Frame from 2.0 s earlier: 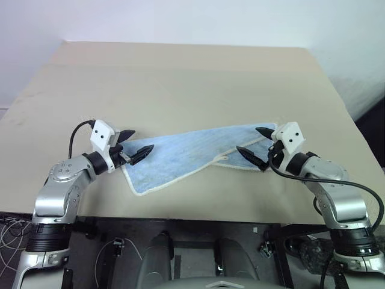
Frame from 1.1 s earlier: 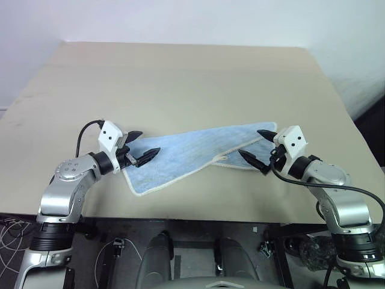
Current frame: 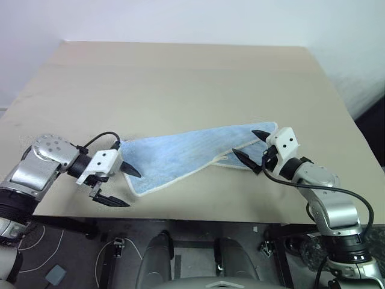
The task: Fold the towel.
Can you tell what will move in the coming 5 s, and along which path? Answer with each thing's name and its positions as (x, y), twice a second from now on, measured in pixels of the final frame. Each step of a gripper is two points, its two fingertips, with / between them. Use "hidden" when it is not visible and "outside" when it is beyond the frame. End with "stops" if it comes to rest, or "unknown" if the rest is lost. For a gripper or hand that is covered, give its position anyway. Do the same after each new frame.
light blue towel: (192, 154) (192, 154) (192, 152) (194, 150) (195, 149) (196, 149) (200, 146) (205, 93) (190, 90) (196, 131) (186, 121)
left gripper: (141, 176)/(130, 206) (147, 178)/(138, 197) (141, 184)/(140, 189) (137, 175)/(137, 179) (138, 175)/(138, 179) (140, 174)/(139, 178) (145, 158)/(144, 161) (125, 52)/(126, 55) (115, 78)/(117, 81) (115, 129)/(116, 131) (113, 112)/(114, 115)
right gripper: (251, 131)/(232, 149) (252, 132)/(232, 149) (251, 129)/(232, 147) (270, 116)/(254, 139) (268, 119)/(258, 134) (267, 121)/(262, 130) (266, 121)/(267, 124) (297, 70)/(296, 73) (294, 104)/(293, 107) (270, 142)/(269, 146) (261, 106)/(260, 110)

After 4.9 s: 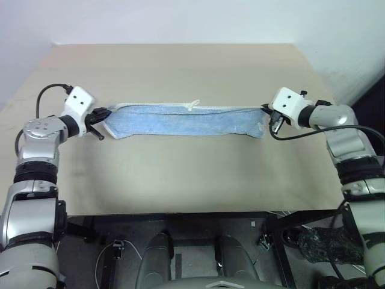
light blue towel: (186, 120) (187, 123) (188, 123) (187, 121) (185, 117) (184, 115) (182, 113) (192, 113) (205, 113) (202, 114) (200, 114)
left gripper: (111, 110)/(112, 113) (122, 121)/(123, 123) (118, 111)/(130, 124) (128, 112)/(143, 133) (140, 113)/(154, 135) (141, 115)/(155, 137) (142, 117)/(156, 139) (142, 119)/(156, 140) (141, 121)/(155, 141) (144, 120)/(159, 140) (142, 117)/(159, 134)
right gripper: (262, 105)/(261, 108) (257, 113)/(256, 115) (249, 127)/(250, 131) (241, 137)/(245, 144) (241, 115)/(250, 130) (240, 112)/(247, 124) (240, 108)/(244, 119) (255, 103)/(256, 108) (272, 94)/(272, 98) (237, 106)/(236, 109) (219, 105)/(209, 116)

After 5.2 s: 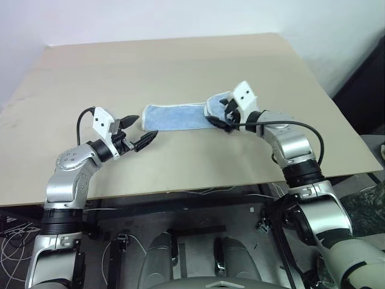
light blue towel: (200, 114) (200, 114) (200, 114) (204, 114) (201, 112) (186, 109) (152, 108) (173, 113) stops
left gripper: (140, 116)/(158, 131) (145, 128)/(162, 125) (150, 130)/(158, 120) (155, 125)/(161, 111) (158, 123)/(159, 120) (132, 107)/(131, 103) (116, 90)/(115, 88) (184, 108)/(188, 113) (175, 105)/(191, 121) (174, 109)/(185, 121) (172, 114)/(178, 120)
right gripper: (219, 101)/(205, 116) (227, 111)/(224, 116) (235, 86)/(232, 89) (239, 84)/(236, 87) (236, 108)/(233, 110) (229, 120)/(227, 122) (230, 121)/(228, 123) (230, 121)/(228, 124) (231, 122)/(229, 125) (223, 115)/(220, 117) (215, 108)/(212, 110)

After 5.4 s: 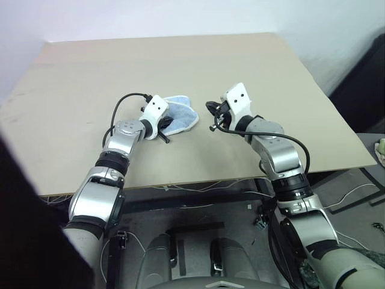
light blue towel: (170, 115) (170, 115) (170, 115) (168, 115) (167, 114) (188, 109) (243, 96) (298, 82) (299, 112) stops
left gripper: (171, 117)/(173, 120) (147, 112)/(153, 114) (117, 106)/(127, 107) (101, 103)/(114, 103) (102, 104)/(115, 104) (106, 105)/(118, 106) (111, 107)/(123, 108) (115, 109)/(128, 110) (134, 108)/(146, 110) (138, 112)/(149, 115) (138, 118)/(150, 123)
right gripper: (208, 102)/(206, 104) (204, 107)/(203, 111) (197, 109)/(198, 115) (185, 113)/(190, 120) (172, 113)/(178, 120) (193, 108)/(196, 113) (247, 95)/(248, 99) (300, 81)/(301, 85) (301, 123)/(301, 127) (294, 113)/(289, 124) (268, 109)/(250, 120)

